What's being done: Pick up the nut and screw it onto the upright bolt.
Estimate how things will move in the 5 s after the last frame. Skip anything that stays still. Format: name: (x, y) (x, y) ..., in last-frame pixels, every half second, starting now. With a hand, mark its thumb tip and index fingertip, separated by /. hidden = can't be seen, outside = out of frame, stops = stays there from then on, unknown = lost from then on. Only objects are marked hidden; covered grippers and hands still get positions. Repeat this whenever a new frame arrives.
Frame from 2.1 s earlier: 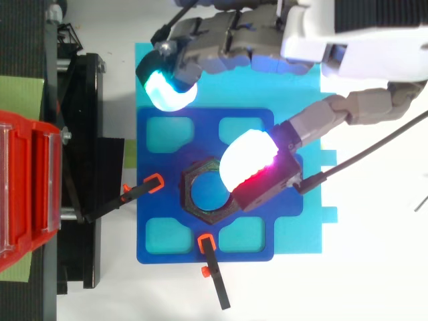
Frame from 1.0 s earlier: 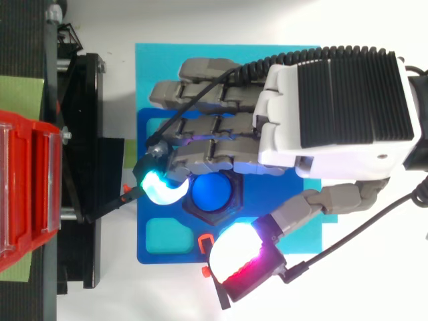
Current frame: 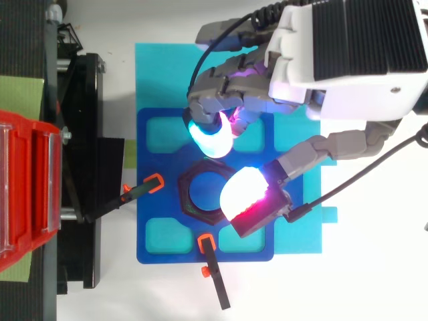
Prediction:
five-fingered robot hand: (229, 208)/(215, 150) (232, 198)/(186, 114) (227, 229)/(168, 140) (218, 270)/(156, 184) (216, 276)/(159, 191) (222, 270)/(169, 184) (230, 253)/(187, 168) (237, 226)/(231, 161) (237, 205)/(200, 126) (204, 249)/(140, 169) (198, 293)/(146, 217)

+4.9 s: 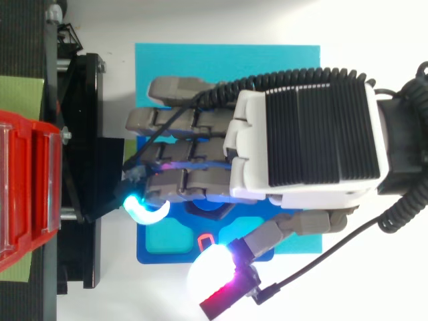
five-fingered robot hand: (197, 292)/(145, 216) (200, 294)/(151, 221) (205, 273)/(161, 207) (208, 252)/(174, 180) (211, 233)/(188, 159) (211, 227)/(205, 157) (215, 213)/(168, 134) (202, 243)/(148, 162) (202, 256)/(153, 177) (205, 259)/(160, 182) (204, 259)/(162, 183)

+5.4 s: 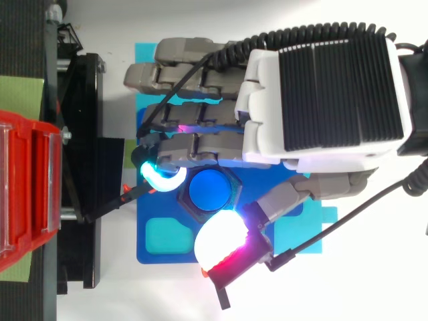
five-fingered robot hand: (204, 259)/(163, 184) (205, 257)/(164, 183) (209, 246)/(172, 176) (218, 230)/(196, 159) (229, 196)/(201, 123) (221, 215)/(162, 133) (215, 245)/(151, 163) (212, 268)/(149, 187) (213, 264)/(154, 184) (217, 257)/(167, 179) (224, 241)/(191, 170)

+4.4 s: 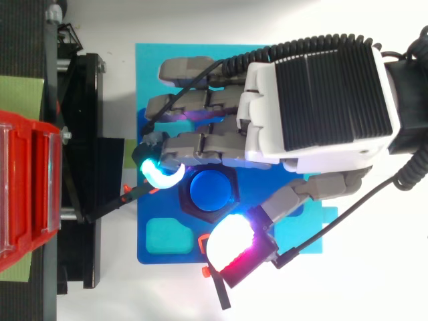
five-fingered robot hand: (216, 260)/(163, 181) (223, 245)/(186, 171) (229, 229)/(210, 162) (232, 213)/(219, 152) (229, 207)/(158, 124) (230, 245)/(163, 175) (227, 255)/(160, 186) (227, 259)/(165, 190) (230, 234)/(182, 170) (234, 213)/(209, 152) (240, 207)/(198, 134)

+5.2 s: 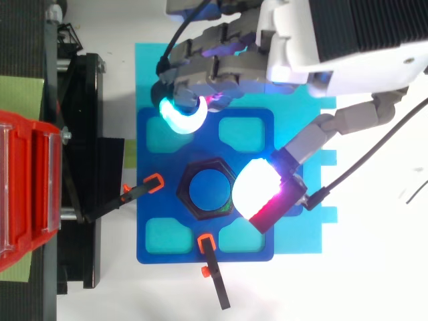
five-fingered robot hand: (243, 208)/(183, 126) (236, 238)/(167, 155) (234, 255)/(161, 173) (236, 249)/(169, 170) (236, 234)/(185, 161) (237, 219)/(198, 148) (234, 222)/(179, 152) (230, 236)/(154, 166) (229, 243)/(162, 175) (230, 244)/(172, 177) (231, 236)/(178, 167)

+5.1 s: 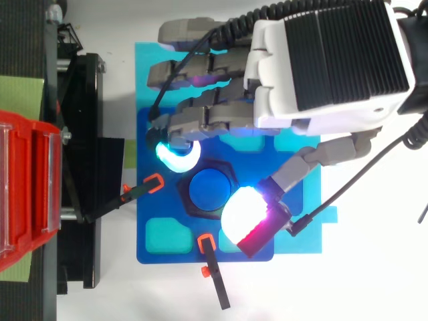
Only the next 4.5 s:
five-fingered robot hand: (231, 234)/(179, 165) (235, 217)/(213, 152) (235, 209)/(205, 138) (234, 214)/(159, 120) (223, 261)/(134, 177) (228, 267)/(143, 185) (230, 266)/(151, 184) (232, 260)/(165, 180) (235, 246)/(179, 167) (236, 230)/(192, 157)

